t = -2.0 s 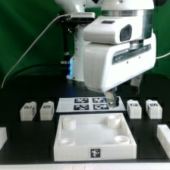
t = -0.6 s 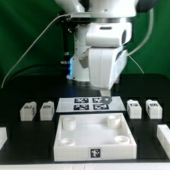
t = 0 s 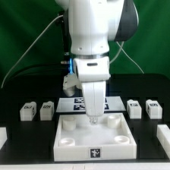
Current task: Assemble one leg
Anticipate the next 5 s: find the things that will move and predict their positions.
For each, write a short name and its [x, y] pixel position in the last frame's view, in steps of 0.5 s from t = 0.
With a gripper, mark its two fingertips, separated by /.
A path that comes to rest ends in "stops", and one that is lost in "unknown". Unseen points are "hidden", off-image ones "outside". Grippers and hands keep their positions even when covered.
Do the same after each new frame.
white square tabletop: [94, 137] [94, 137] [95, 138] [95, 139] [104, 142] [123, 147] [128, 148] stops
robot gripper: [94, 124]/[94, 110] [92, 128]/[92, 116] [91, 124]/[91, 121] [91, 124]/[91, 121] [100, 127]/[100, 124] [118, 131]/[118, 128] [123, 133]/[122, 130] [123, 137]/[120, 124] [122, 139]/[119, 123] [127, 134]/[127, 120] [139, 122]/[149, 112]

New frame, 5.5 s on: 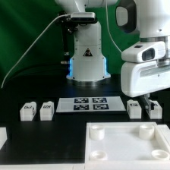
robot gripper: [151, 110]/[168, 104] [151, 109]/[168, 106] [146, 107]/[168, 105] [141, 106]/[167, 104] [140, 106]/[166, 105] [142, 106]/[167, 105] [142, 106]/[167, 105] [145, 109]/[168, 107] [148, 111]/[167, 109] [150, 112]/[165, 110] [151, 112]/[165, 110]

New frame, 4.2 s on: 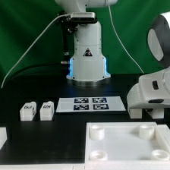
white table leg with tags: [155, 109] [155, 109] [155, 100] [153, 86] [152, 81] [148, 80] [151, 87] [156, 99] [159, 116] [162, 129] [163, 135]
robot gripper: [149, 112]/[166, 110] [150, 112]/[165, 110] [150, 103]/[164, 101] [148, 87]/[164, 85] [144, 77]/[164, 74] [139, 71]/[160, 68] [139, 78]/[162, 75] [144, 90]/[168, 87] [146, 108]/[168, 104] [149, 120]/[168, 116] [151, 126]/[168, 122]

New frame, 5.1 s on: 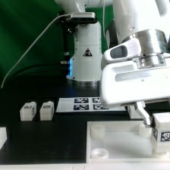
white table leg with tags: [163, 135] [163, 135] [163, 135] [163, 135] [163, 135] [164, 136] [165, 136] [165, 136] [165, 136] [163, 136] [159, 135]
robot gripper: [151, 127]/[168, 122] [150, 126]/[168, 123] [143, 128]/[168, 125] [141, 129]/[168, 125] [142, 127]/[168, 122] [141, 129]/[168, 123] [140, 130]/[168, 124] [143, 125]/[168, 119] [141, 127]/[168, 121] [138, 130]/[168, 125] [142, 127]/[166, 128]

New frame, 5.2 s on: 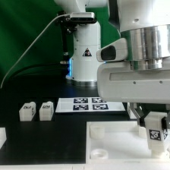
white table leg with tags: [157, 134] [158, 135] [162, 136] [164, 137] [164, 138] [163, 138] [161, 137] [163, 136] [163, 136] [161, 136] [159, 136]
robot gripper: [143, 126]/[164, 129] [148, 123]/[159, 131] [152, 123]/[164, 133] [146, 123]/[168, 133] [142, 127]/[168, 130] [144, 132]/[168, 133] [153, 131]/[168, 137] [157, 131]/[168, 140] [150, 127]/[168, 138] [147, 127]/[168, 137] [145, 129]/[168, 135]

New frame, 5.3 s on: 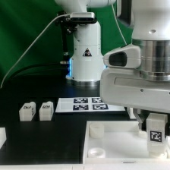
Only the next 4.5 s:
white square tabletop: [127, 147] [127, 147] [128, 148] [128, 148] [125, 147] [122, 147] [125, 148] [128, 148] stops
white table leg with tags: [157, 135] [159, 137] [161, 138] [161, 139] [156, 138] [151, 138] [155, 139] [160, 139] [162, 140] [162, 140]
robot gripper: [144, 130]/[168, 134] [146, 130]/[168, 136] [147, 129]/[168, 138] [147, 129]/[168, 139] [143, 131]/[166, 134] [139, 132]/[163, 132] [142, 130]/[162, 136] [151, 130]/[162, 139] [153, 127]/[163, 145] [146, 119]/[168, 132]

